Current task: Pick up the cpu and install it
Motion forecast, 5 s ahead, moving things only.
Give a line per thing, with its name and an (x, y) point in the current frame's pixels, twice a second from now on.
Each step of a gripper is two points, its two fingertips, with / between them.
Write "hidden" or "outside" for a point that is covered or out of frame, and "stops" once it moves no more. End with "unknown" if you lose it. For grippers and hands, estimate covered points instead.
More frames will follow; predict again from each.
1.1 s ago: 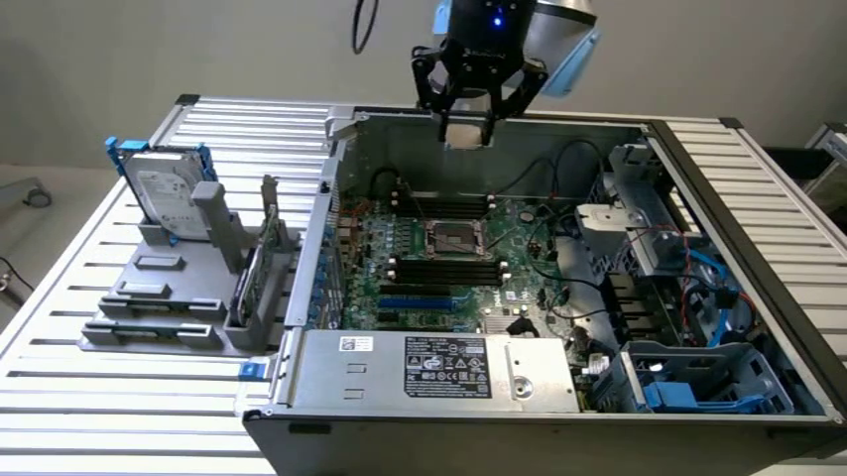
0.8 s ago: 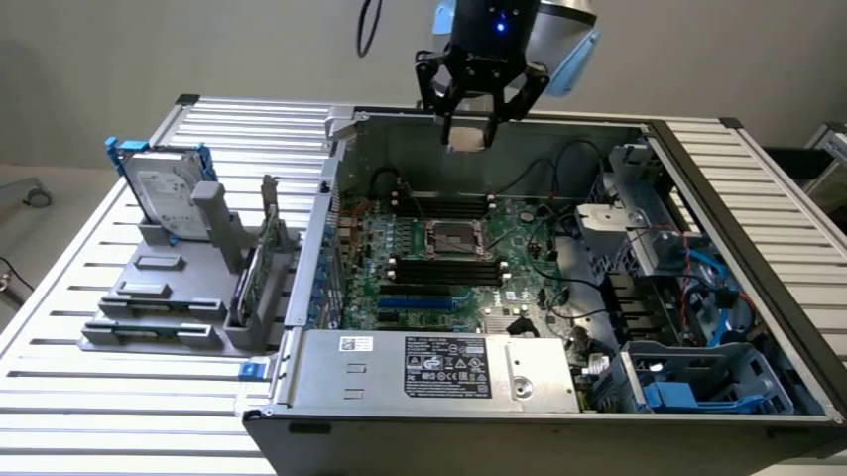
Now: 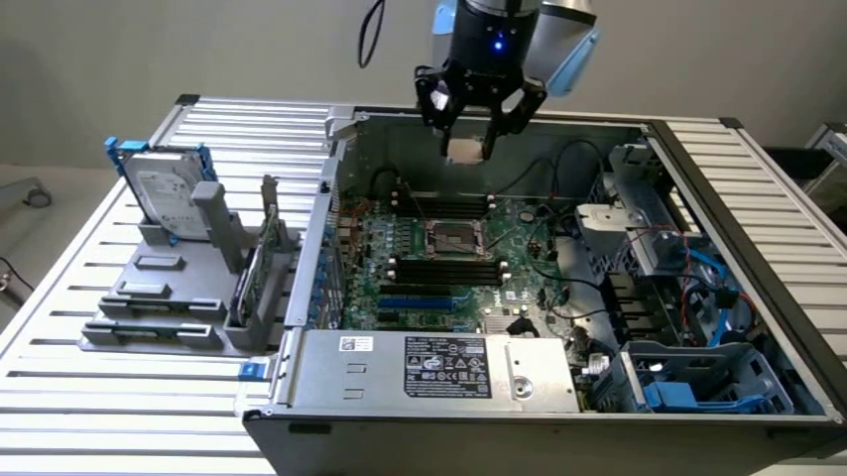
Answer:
square silver CPU: (464, 151) (464, 156) (463, 161) (463, 166) stops
gripper: (482, 156)/(446, 154) (481, 163)/(445, 160) (480, 168)/(445, 166) (480, 174)/(445, 172) stops

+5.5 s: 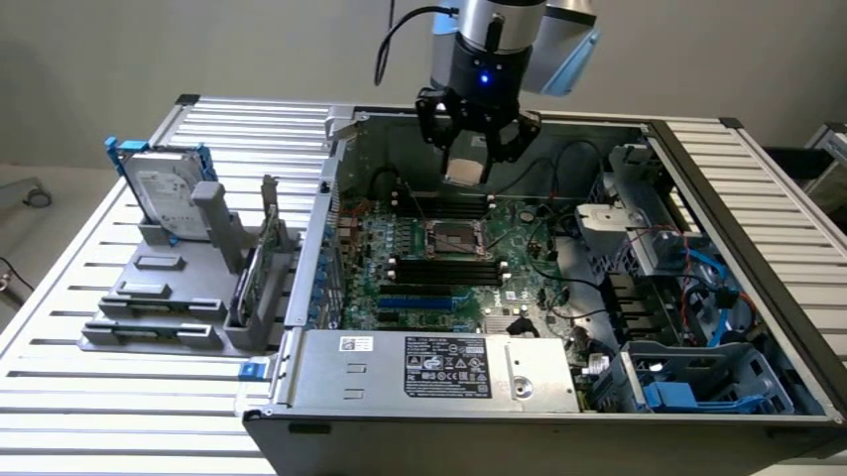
gripper: (482, 178)/(447, 171) (482, 180)/(449, 170) (483, 181)/(450, 169) (484, 182)/(452, 169) (484, 183)/(454, 168) (484, 185)/(455, 168) (484, 186)/(457, 169) (484, 189)/(459, 170) (484, 192)/(461, 171) stops

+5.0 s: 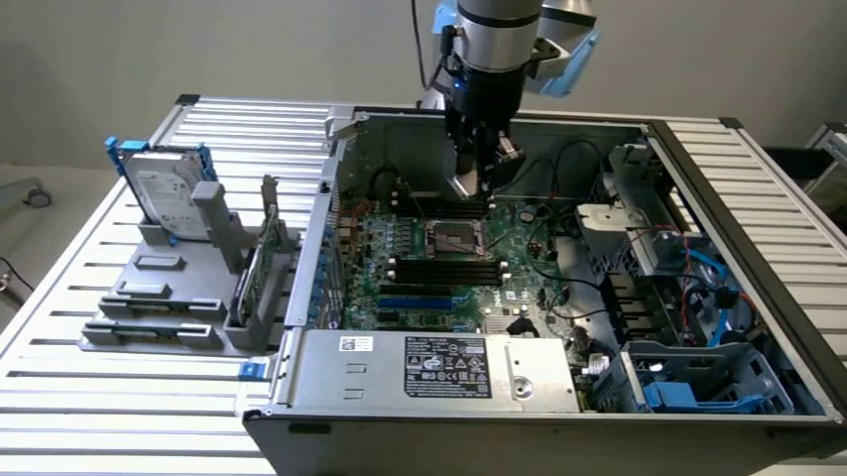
square silver CPU: (467, 182) (467, 183) (467, 184) (467, 185) (467, 186) (467, 189) (467, 192) (463, 195) (458, 198) (458, 203) (457, 207)
gripper: (482, 197)/(465, 175) (480, 198)/(465, 175) (479, 199)/(465, 175) (477, 199)/(465, 176) (476, 201)/(466, 177) (475, 203)/(468, 178) (473, 207)/(469, 183) (470, 210)/(467, 186) (462, 214)/(459, 189) (462, 217)/(459, 192) (461, 222)/(459, 197)

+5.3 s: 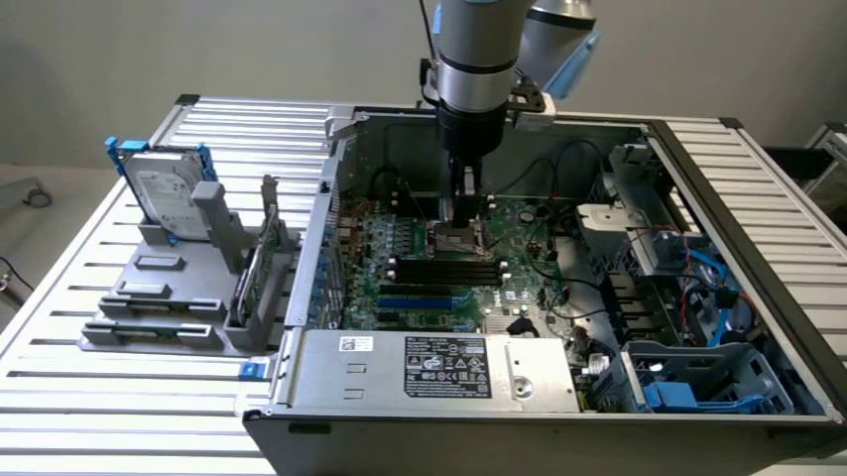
square silver CPU: (457, 210) (457, 214) (457, 217) (457, 220) (456, 223) (456, 225) stops
gripper: (461, 225)/(459, 200) (460, 230)/(458, 205) (460, 232)/(458, 207) (459, 235)/(457, 210) (459, 239)/(456, 214) stops

